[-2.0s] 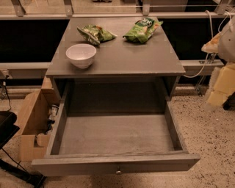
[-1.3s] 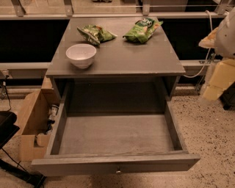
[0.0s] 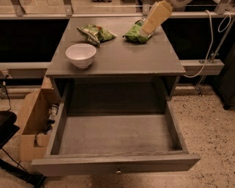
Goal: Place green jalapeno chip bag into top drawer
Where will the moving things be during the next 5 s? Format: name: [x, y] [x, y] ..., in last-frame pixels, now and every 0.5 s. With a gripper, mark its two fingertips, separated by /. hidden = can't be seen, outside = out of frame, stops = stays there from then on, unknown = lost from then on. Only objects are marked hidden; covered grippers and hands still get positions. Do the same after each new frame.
green jalapeno chip bag: [95, 35] [95, 35] [95, 35] [95, 35] [95, 35] [95, 34] [94, 34] [89, 32] [88, 31] [88, 29] [83, 24]
robot gripper with yellow fingers: [141, 34]/[148, 33] [126, 38]/[131, 35] [111, 40]/[115, 36] [102, 41]/[105, 35] [94, 39]/[97, 33] [89, 40]/[92, 32] [88, 39]/[91, 31] [86, 35]/[89, 29] [87, 32]/[89, 29] [87, 29]/[88, 27] [83, 21]/[84, 19]

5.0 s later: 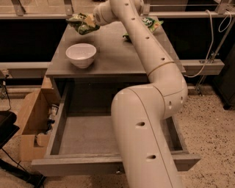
green jalapeno chip bag: [83, 24] [89, 9] [102, 0] hidden hidden hidden [151, 25] [137, 76] [129, 126] [129, 132] [131, 134]
robot gripper with yellow fingers: [83, 21]/[84, 19] outside outside outside outside outside [156, 20]/[157, 13] [140, 72]/[142, 67] [131, 123]/[132, 120] [129, 128]/[130, 124] [127, 129]/[129, 123]

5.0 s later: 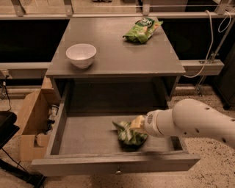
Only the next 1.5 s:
robot gripper with yellow fingers: [127, 129]/[129, 123] [127, 135]/[120, 119] [129, 123]/[121, 107] [133, 102]/[126, 93]

